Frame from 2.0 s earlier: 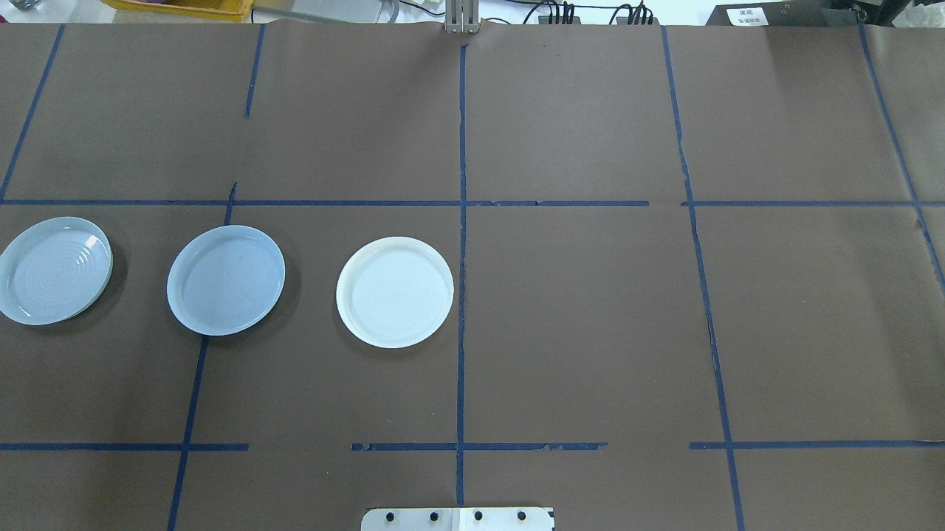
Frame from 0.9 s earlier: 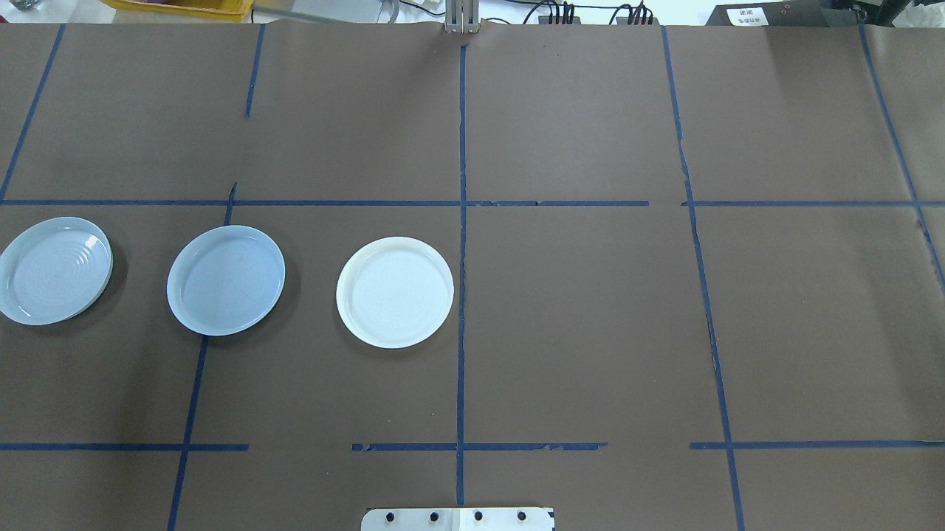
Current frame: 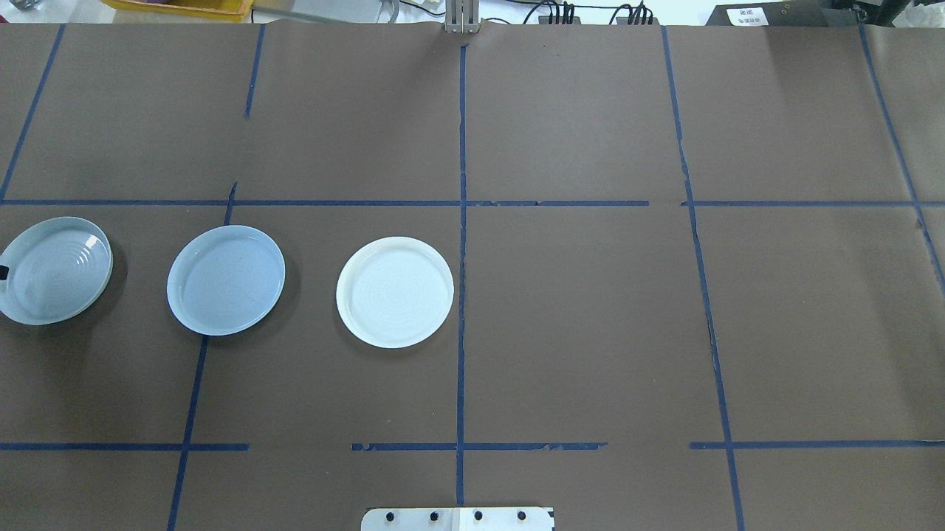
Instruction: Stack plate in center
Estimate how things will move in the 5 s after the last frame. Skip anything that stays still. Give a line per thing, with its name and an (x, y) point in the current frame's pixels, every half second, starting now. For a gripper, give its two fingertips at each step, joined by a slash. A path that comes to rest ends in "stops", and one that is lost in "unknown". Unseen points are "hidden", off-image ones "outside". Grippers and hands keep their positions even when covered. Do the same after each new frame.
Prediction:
light blue plate: (55, 270) (49, 271) (47, 271) (46, 277) (75, 277) (102, 261) (195, 272) (225, 278) stops
black robot gripper: (7, 273)/(0, 285) outside outside outside (25, 276)/(19, 280) (49, 263)/(43, 268) (140, 282)/(135, 286) (173, 285)/(159, 293) (224, 271)/(181, 293) (310, 280)/(263, 308) (355, 302)/(320, 322)

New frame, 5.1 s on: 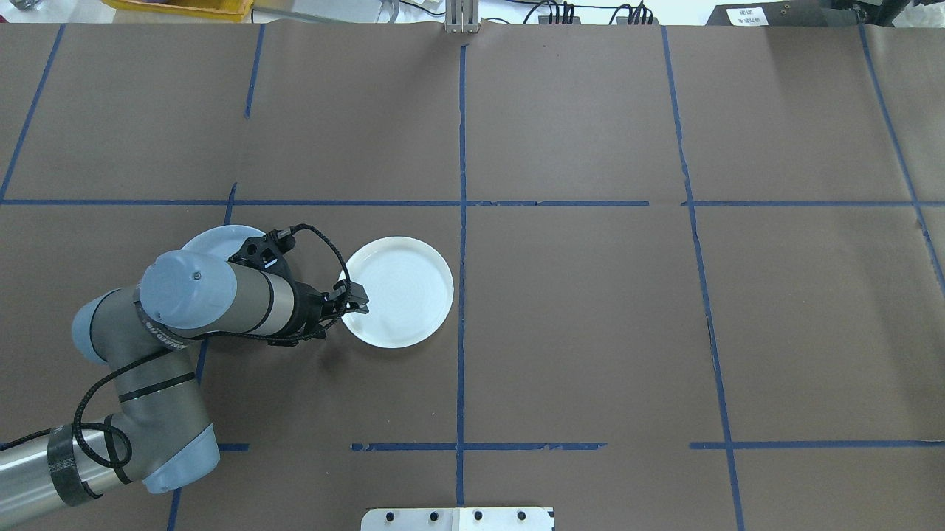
white plate: (394, 292) (398, 294) (402, 297) (341, 270) (264, 268) (232, 270) (223, 275) stops
black robot gripper: (368, 308)/(337, 326) (362, 315)/(342, 326) (355, 319)/(348, 323) (286, 282)/(282, 286) (210, 274)/(204, 278) (181, 274)/(175, 279) (172, 275)/(158, 282) (161, 259)/(127, 272) (76, 233)/(40, 251) outside outside

